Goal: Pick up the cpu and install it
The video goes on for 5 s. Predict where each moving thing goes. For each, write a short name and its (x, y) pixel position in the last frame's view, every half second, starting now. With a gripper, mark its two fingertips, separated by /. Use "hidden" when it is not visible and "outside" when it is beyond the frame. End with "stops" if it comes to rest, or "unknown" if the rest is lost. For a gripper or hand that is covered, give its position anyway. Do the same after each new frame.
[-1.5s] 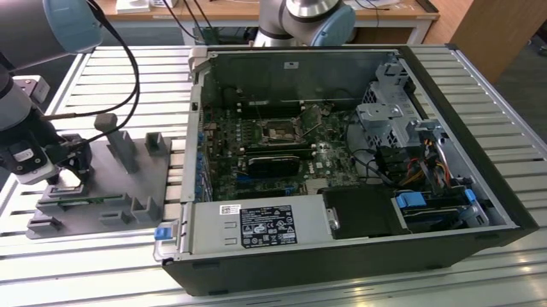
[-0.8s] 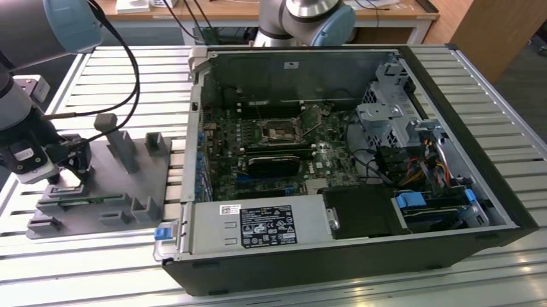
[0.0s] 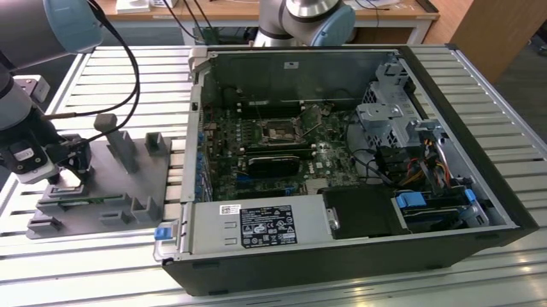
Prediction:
silver square CPU: (67, 179) (67, 179) (67, 179) (67, 179) (67, 178) (65, 177) (64, 175) (62, 174) (61, 173) stops
gripper: (88, 195)/(63, 198) (89, 194)/(60, 198) (88, 195)/(60, 198) (88, 195)/(60, 198) (87, 195)/(62, 198) (85, 194)/(61, 197) (83, 192)/(58, 195) (82, 190)/(56, 193) stops

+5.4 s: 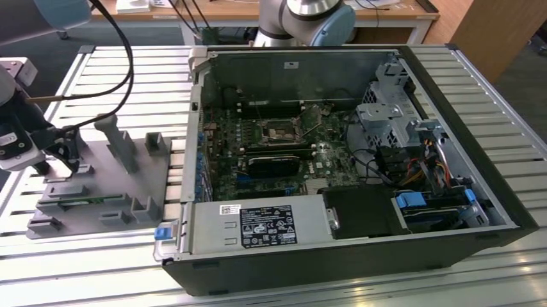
silver square CPU: (57, 170) (57, 168) (55, 168) (54, 165) (52, 163) (50, 162) (49, 160) (46, 157) (43, 154) stops
gripper: (79, 187)/(53, 190) (78, 186)/(52, 189) (77, 185)/(51, 188) (76, 184)/(49, 187) (74, 183)/(48, 185) (73, 181)/(46, 184) (72, 180)/(44, 183) (69, 177)/(41, 180) (66, 174)/(38, 177) stops

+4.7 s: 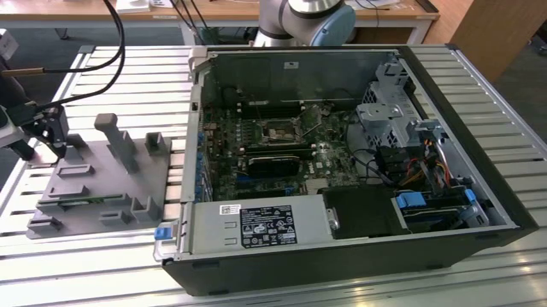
silver square CPU: (42, 153) (40, 152) (39, 150) (37, 149) (36, 148) (34, 146) (33, 146) stops
gripper: (65, 174)/(37, 177) (64, 172)/(36, 175) (62, 170)/(34, 173) (61, 169)/(32, 172) (59, 167)/(30, 170) (58, 166)/(29, 169) (57, 165)/(28, 168) stops

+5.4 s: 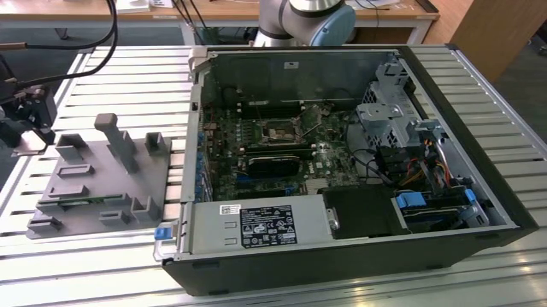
silver square CPU: (30, 142) (29, 141) (28, 140) (28, 140) (27, 140) (26, 139) (26, 139) (25, 137) (23, 135) (20, 132) (18, 131)
gripper: (54, 162)/(24, 165) (54, 162)/(24, 164) (53, 161)/(23, 164) (53, 161)/(23, 163) (52, 160)/(22, 163) (52, 160)/(22, 163) (52, 160)/(22, 162) (51, 159)/(21, 161) (48, 156)/(17, 159) (46, 153)/(14, 156) (45, 152)/(13, 155)

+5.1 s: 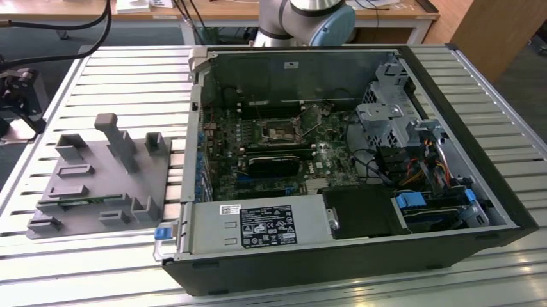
silver square CPU: (18, 130) (17, 129) (15, 127) (13, 125) (11, 122) (9, 120) (8, 118) (6, 116) (3, 113) (3, 111) (2, 109)
gripper: (45, 152)/(13, 155) (44, 151)/(13, 154) (42, 149)/(10, 152) (40, 146)/(7, 149) (38, 145)/(5, 148) (36, 143)/(4, 146) (35, 141)/(2, 144) (33, 140)/outside (31, 137)/outside (29, 135)/outside (27, 133)/outside

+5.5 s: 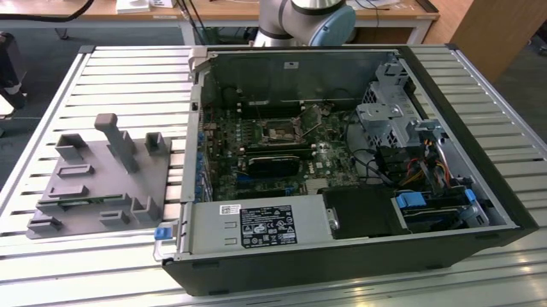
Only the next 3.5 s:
gripper: (24, 130)/outside (21, 127)/outside (18, 124)/outside (15, 121)/outside (12, 118)/outside (9, 114)/outside (5, 110)/outside (2, 106)/outside

